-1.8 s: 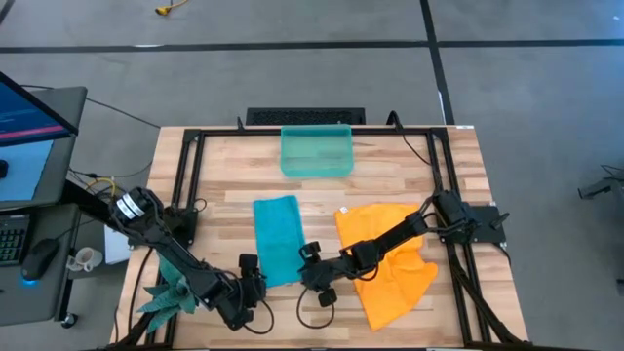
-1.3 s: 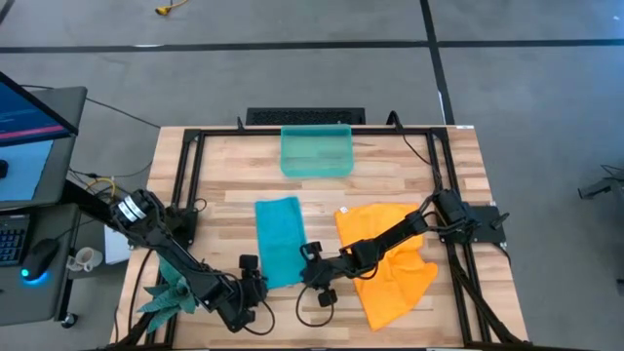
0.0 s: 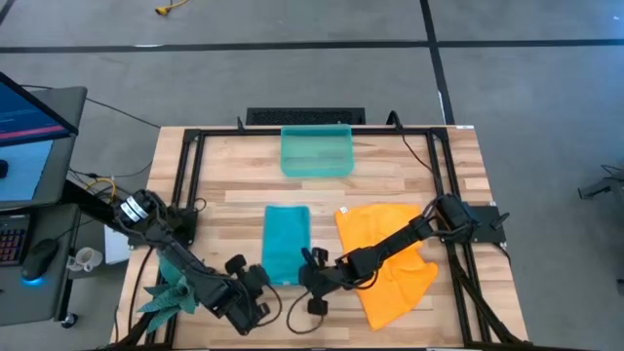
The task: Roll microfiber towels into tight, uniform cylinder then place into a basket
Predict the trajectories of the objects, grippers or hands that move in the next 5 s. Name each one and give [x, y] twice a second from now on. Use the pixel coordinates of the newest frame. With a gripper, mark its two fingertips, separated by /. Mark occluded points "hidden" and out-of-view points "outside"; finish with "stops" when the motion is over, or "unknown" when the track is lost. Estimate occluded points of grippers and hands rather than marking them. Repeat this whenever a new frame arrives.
robot's left gripper: [262, 284]/[262, 284] [259, 286]/[259, 286] [257, 291]/[257, 292] [262, 283]/[262, 283] [264, 282]/[264, 282] [258, 276]/[261, 282] [265, 279]/[267, 285] [277, 278]/[278, 281] [277, 270]/[278, 272] stops

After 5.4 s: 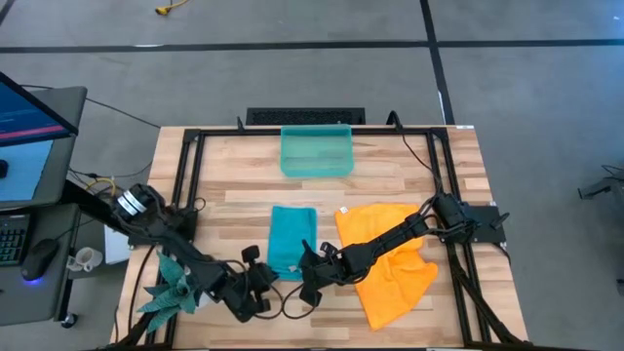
robot's right gripper: [307, 276]/[307, 276] [306, 280]/[308, 276] [307, 280]/[310, 272] [315, 281]/[316, 273] [309, 294]/[307, 285] [312, 287]/[307, 274] [311, 283]/[307, 272] [311, 277]/[309, 266] stops

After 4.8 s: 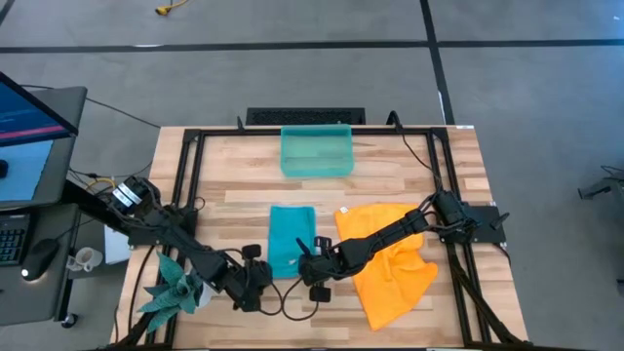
teal microfiber towel: [292, 243] [293, 242] [294, 244] [294, 244] [296, 246] [297, 254] [295, 266] [300, 257] [301, 252] stops
robot's left gripper: [270, 275]/[270, 284] [271, 271]/[270, 280] [275, 272]/[274, 281] [276, 271]/[274, 280] [275, 264]/[274, 272] [273, 276]/[273, 277] [268, 295]/[268, 295] [268, 276]/[269, 276] [269, 270]/[269, 270] stops
robot's right gripper: [312, 274]/[312, 274] [312, 275]/[312, 275] [312, 277]/[312, 276] [312, 277]/[312, 276] [312, 280]/[312, 279] [314, 291]/[314, 290] [313, 308]/[313, 308] [311, 303]/[311, 302] [312, 291]/[312, 290] [313, 292]/[313, 283] [308, 306]/[307, 297]

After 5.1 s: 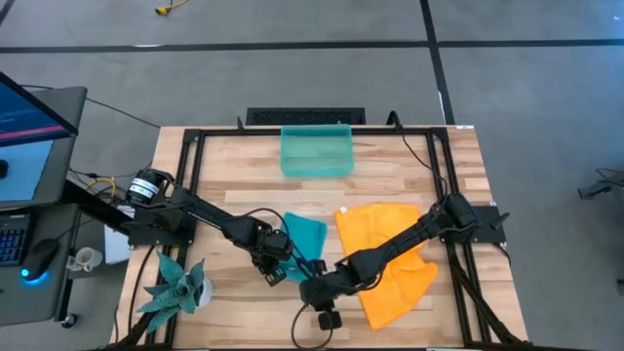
robot's left gripper: [268, 268]/[268, 268] [268, 268]/[268, 268] [268, 269]/[268, 270] [267, 268]/[270, 273] [270, 261]/[272, 268] [276, 278]/[276, 285] [279, 273]/[278, 280] [281, 263]/[281, 270] [277, 274]/[278, 281] [279, 284]/[282, 290] [280, 284]/[283, 290]
robot's right gripper: [306, 306]/[305, 298] [301, 283]/[301, 278] [306, 273]/[306, 270] [308, 275]/[308, 273] [310, 277]/[310, 276] [311, 277]/[311, 276] [311, 277]/[311, 276] [312, 278]/[312, 277] [317, 284]/[317, 280] [325, 285]/[324, 276] [324, 292]/[323, 284]

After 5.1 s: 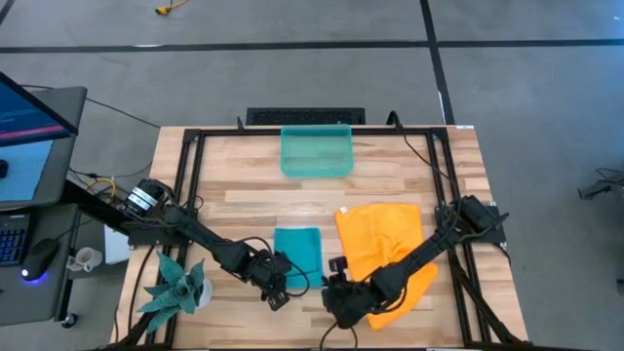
teal microfiber towel: [297, 257] [297, 257] [296, 257] [296, 257] [297, 257] [297, 255] [297, 255] [297, 256] [298, 264] [300, 279] [300, 278]
robot's left gripper: [280, 284]/[283, 290] [280, 284]/[283, 290] [281, 284]/[283, 290] [281, 284]/[283, 290] [280, 278]/[280, 285] [274, 288]/[272, 296] [280, 281]/[278, 295] [281, 276]/[280, 287] [277, 283]/[276, 284] [271, 303]/[271, 304] [270, 295]/[271, 296]
robot's right gripper: [323, 292]/[322, 284] [320, 295]/[317, 282] [317, 285]/[315, 273] [318, 284]/[317, 275] [319, 282]/[319, 281] [319, 282]/[319, 282] [319, 283]/[319, 282] [319, 283]/[319, 282] [320, 293]/[320, 292] [320, 316]/[319, 315] [320, 315]/[320, 314]

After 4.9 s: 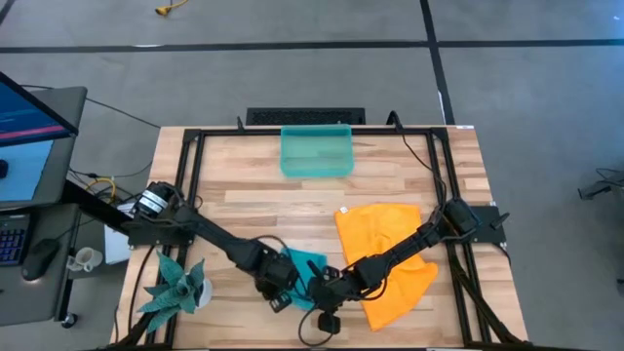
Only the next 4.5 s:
robot's left gripper: [269, 296]/[269, 297] [270, 290]/[271, 291] [270, 289]/[271, 290] [270, 289]/[271, 290] [270, 289]/[271, 290] [270, 288]/[273, 292] [265, 272]/[268, 280] [276, 298]/[275, 308] [279, 284]/[279, 294] [278, 279]/[279, 289]
robot's right gripper: [319, 315]/[319, 315] [324, 314]/[325, 307] [305, 322]/[303, 313] [305, 296]/[305, 290] [310, 293]/[310, 288] [314, 295]/[314, 290] stops

